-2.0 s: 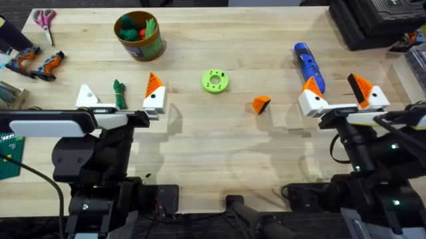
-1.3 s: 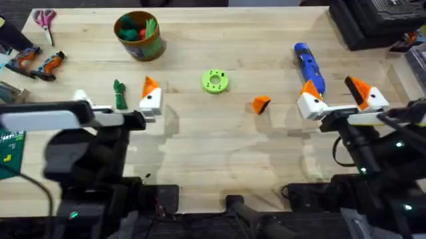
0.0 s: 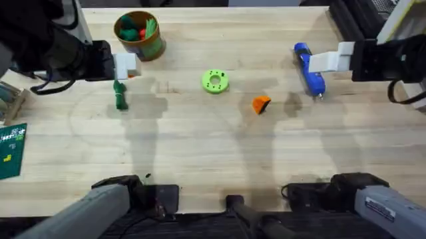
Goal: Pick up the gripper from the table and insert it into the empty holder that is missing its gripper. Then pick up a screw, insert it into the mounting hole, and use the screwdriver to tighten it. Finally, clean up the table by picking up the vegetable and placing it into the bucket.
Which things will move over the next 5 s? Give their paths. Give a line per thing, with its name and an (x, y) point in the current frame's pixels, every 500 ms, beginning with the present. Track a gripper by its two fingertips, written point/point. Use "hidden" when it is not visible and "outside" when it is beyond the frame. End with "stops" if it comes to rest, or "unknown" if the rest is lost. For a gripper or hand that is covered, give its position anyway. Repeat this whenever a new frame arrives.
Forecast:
left gripper: (90, 76)/(131, 76) (87, 90)/(134, 88) (112, 96)/(128, 96) (112, 95)/(130, 94) (90, 89)/(136, 84) (84, 73)/(134, 65) (89, 71)/(143, 63) (109, 75)/(165, 77) (128, 79)/(187, 91) (138, 81)/(195, 98) (146, 82)/(201, 105)

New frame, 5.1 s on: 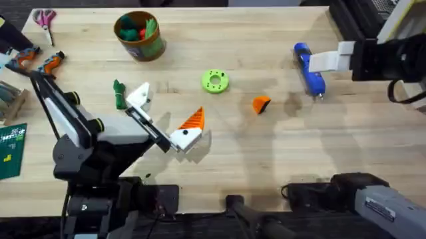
orange gripper finger: (261, 104) (261, 104) (261, 104) (261, 104) (261, 104) (261, 104) (260, 104) (253, 98) (233, 81) (203, 72) (188, 89)
left gripper: (148, 82)/(202, 106) (149, 83)/(203, 108) (149, 83)/(203, 108) (149, 83)/(203, 108) (149, 83)/(203, 108) (149, 83)/(203, 108) (149, 83)/(203, 108) (150, 83)/(203, 108) (151, 83)/(204, 110) (156, 84)/(207, 114) (158, 85)/(209, 117)
right gripper: (310, 69)/(347, 69) (310, 69)/(347, 69) (284, 87)/(317, 80) (257, 105)/(287, 91) (244, 116)/(272, 98) (245, 114)/(270, 97) (251, 109)/(267, 98) (251, 96)/(257, 94) (235, 78)/(241, 78) (208, 68)/(213, 71) (194, 84)/(199, 86)

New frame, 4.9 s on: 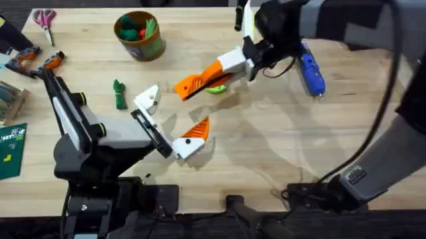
orange gripper finger: (192, 86) (174, 98) (175, 97) (175, 96) (172, 96) (168, 96) (166, 96) (164, 98) (162, 98) (159, 97) (156, 97)
right gripper: (197, 82)/(202, 84) (181, 92)/(186, 94) (180, 91)/(185, 94) (179, 90)/(184, 93) (176, 90)/(182, 94) (173, 89)/(178, 93) (171, 89)/(176, 93) (168, 94)/(174, 97) (164, 92)/(170, 96) (159, 91)/(166, 95) (156, 89)/(162, 94)

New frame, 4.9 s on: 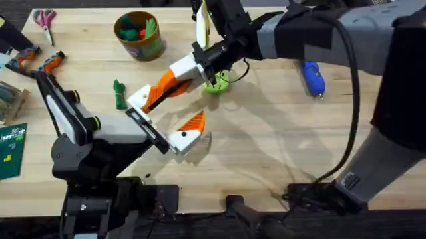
orange gripper finger: (156, 97) (156, 97) (158, 97) (155, 96) (156, 97) (154, 97) (151, 96) (151, 96) (158, 98) (176, 106) (177, 107)
left gripper: (149, 85)/(203, 110) (149, 85)/(203, 110) (151, 85)/(204, 112) (149, 85)/(203, 110) (150, 86)/(203, 110) (149, 86)/(202, 109) (146, 85)/(200, 107) (146, 85)/(201, 108) (152, 86)/(205, 114) (196, 100)/(216, 135) (197, 102)/(216, 137)
right gripper: (156, 90)/(162, 94) (155, 89)/(162, 94) (156, 88)/(163, 93) (154, 88)/(161, 93) (154, 89)/(161, 94) (152, 89)/(159, 94) (149, 87)/(157, 93) (149, 88)/(157, 93) (148, 91)/(163, 100) (148, 104)/(164, 116) (180, 86)/(198, 94)

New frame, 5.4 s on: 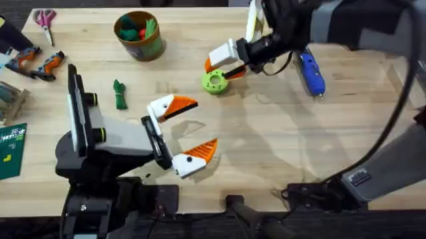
right gripper: (206, 72)/(224, 78) (207, 75)/(226, 73) (208, 79)/(228, 69) (212, 85)/(227, 72) (215, 80)/(225, 73) stops

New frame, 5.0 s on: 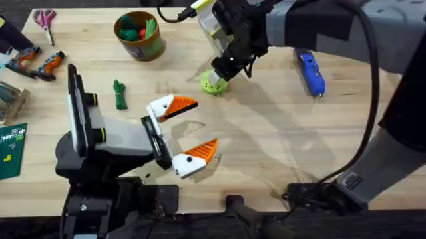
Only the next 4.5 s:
right gripper: (216, 78)/(223, 73) (216, 78)/(223, 73) (217, 78)/(223, 73) (218, 77)/(221, 74) (218, 70)/(221, 68) (215, 60)/(218, 58) (180, 77)/(182, 75) (164, 102)/(166, 100) (162, 107)/(165, 105) (163, 106)/(166, 104)

